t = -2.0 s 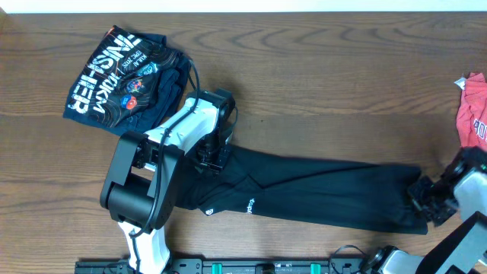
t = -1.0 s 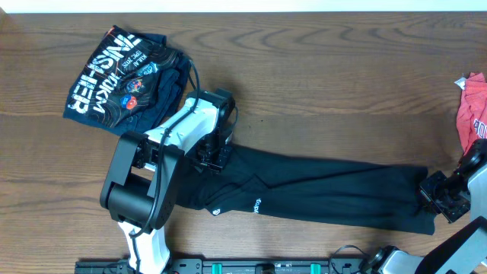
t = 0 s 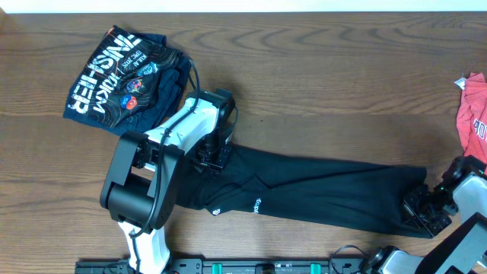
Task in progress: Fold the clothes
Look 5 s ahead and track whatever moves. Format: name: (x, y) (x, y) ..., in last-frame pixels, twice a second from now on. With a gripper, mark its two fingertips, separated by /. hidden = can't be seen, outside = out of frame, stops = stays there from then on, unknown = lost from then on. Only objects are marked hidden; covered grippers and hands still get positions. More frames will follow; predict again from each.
black shirt: (300, 190) (300, 190) (299, 190) (295, 190) (295, 190) (295, 190) (294, 190) (298, 179) (298, 161) stops
robot's left gripper: (202, 172)/(215, 176) (202, 172)/(215, 176) (200, 172)/(213, 177) (196, 172)/(209, 175) (197, 169)/(212, 173) (197, 169)/(211, 173) (202, 155)/(215, 158) (209, 163)/(220, 165) (217, 136)/(226, 137) (211, 140)/(221, 141) (197, 116)/(223, 120)
robot's right gripper: (405, 221)/(405, 221) (423, 215)/(423, 215) (426, 221)/(426, 221) (426, 208)/(435, 224) (419, 207)/(419, 207) (432, 203)/(435, 208) (403, 174)/(403, 174) (391, 194)/(391, 194) (394, 162)/(394, 162) (375, 152)/(375, 152) (413, 102)/(432, 118)

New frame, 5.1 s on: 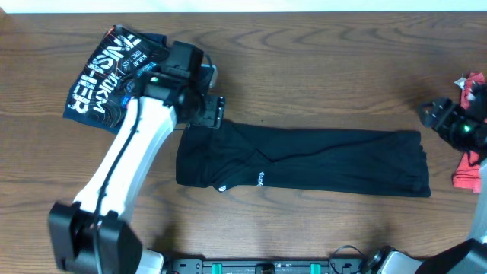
black shirt: (298, 159) (298, 159) (298, 159) (298, 160) (291, 159) (285, 159) (280, 158) stops
robot's left gripper: (193, 114)/(220, 117) (184, 119)/(212, 122) stops
robot's right gripper: (420, 109)/(441, 125) (431, 156)/(446, 175) (412, 154)/(424, 166) (413, 169)/(413, 169) (421, 147)/(421, 147) (376, 157)/(376, 157) (346, 158)/(351, 159) (377, 149)/(383, 152) (348, 181)/(348, 181) (347, 152)/(347, 152) (359, 151)/(359, 151)

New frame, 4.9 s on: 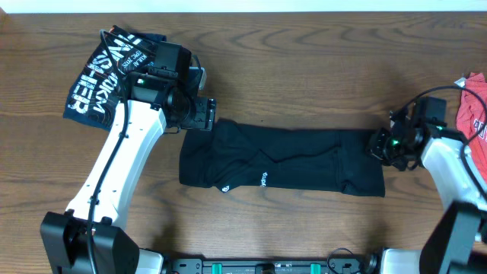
black shirt: (279, 158) (279, 158) (279, 158) (280, 158) (291, 158) (302, 157) (296, 157) (284, 157) stops
robot's right gripper: (363, 151)/(363, 151) (323, 143)/(327, 145) (369, 139)/(390, 150) (366, 155)/(376, 161) (372, 165)/(372, 165) (392, 149)/(392, 149) (348, 140)/(348, 140) (317, 137)/(324, 139) (331, 137)/(331, 137) (311, 182)/(311, 182) (332, 121)/(332, 121)

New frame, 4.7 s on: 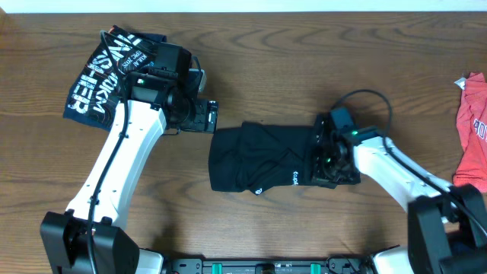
black shirt: (284, 155) (282, 156) (281, 159) (278, 164) (275, 168) (265, 169) (244, 163) (245, 163) (252, 165) (256, 166) (256, 165)
robot's left gripper: (181, 120)/(214, 123) (181, 122)/(214, 124) (180, 132)/(213, 135) (189, 167)/(220, 164) (205, 183)/(235, 173) (234, 187)/(238, 185) (207, 168)/(208, 168) (224, 141)/(225, 141) (253, 162)/(270, 168) (218, 150)/(256, 160) (219, 168)/(242, 175)
robot's right gripper: (315, 178)/(315, 178) (330, 119)/(330, 119) (293, 137)/(293, 137) (308, 135)/(309, 135) (303, 162)/(303, 162) (303, 161)/(303, 161) (308, 158)/(308, 158) (311, 150)/(311, 150) (312, 150)/(312, 150) (305, 151)/(315, 151) (280, 149)/(288, 147)

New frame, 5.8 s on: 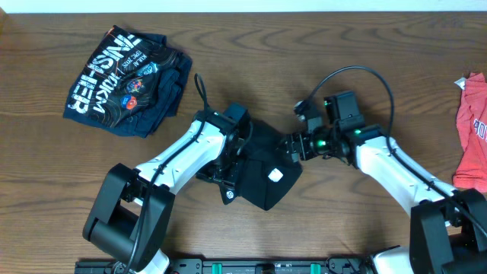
black shirt: (256, 163) (260, 162) (263, 161) (264, 161) (265, 161) (265, 161) (265, 161) (260, 141) (255, 121) (250, 100) (172, 48)
robot's left gripper: (213, 181)/(232, 187) (220, 176)/(234, 180) (218, 192)/(225, 194) (240, 169)/(255, 173) (222, 193)/(229, 194) (208, 166)/(234, 161) (230, 182)/(250, 166) (243, 169)/(253, 158) (236, 162)/(237, 161) (242, 87)/(243, 86) (118, 34)/(119, 32)
robot's right gripper: (272, 150)/(290, 144) (279, 156)/(279, 156) (294, 146)/(312, 142) (300, 156)/(301, 156) (309, 157)/(311, 156) (280, 136)/(280, 136) (275, 147)/(275, 147) (276, 148)/(276, 148) (279, 154)/(279, 154) (300, 125)/(300, 125) (302, 128)/(302, 128)

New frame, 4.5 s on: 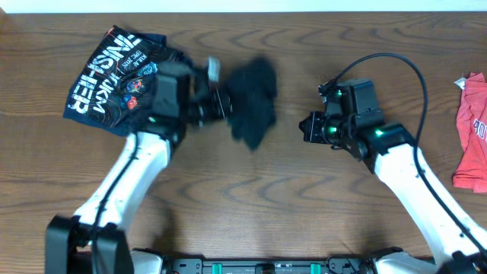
black shirt: (250, 100) (172, 48) (123, 69) stops
robot's left gripper: (242, 87)/(243, 86) (118, 34)/(119, 32) (111, 97)/(113, 84) (91, 95)/(104, 69) (137, 141)/(182, 153) (129, 144)/(176, 157) stops
robot's right gripper: (300, 125)/(300, 125) (302, 128)/(302, 128) (303, 135)/(303, 135) (303, 127)/(304, 127) (307, 107)/(346, 93) (310, 112)/(348, 98) (338, 121)/(385, 103) (340, 158)/(384, 145) (331, 161)/(371, 149) stops

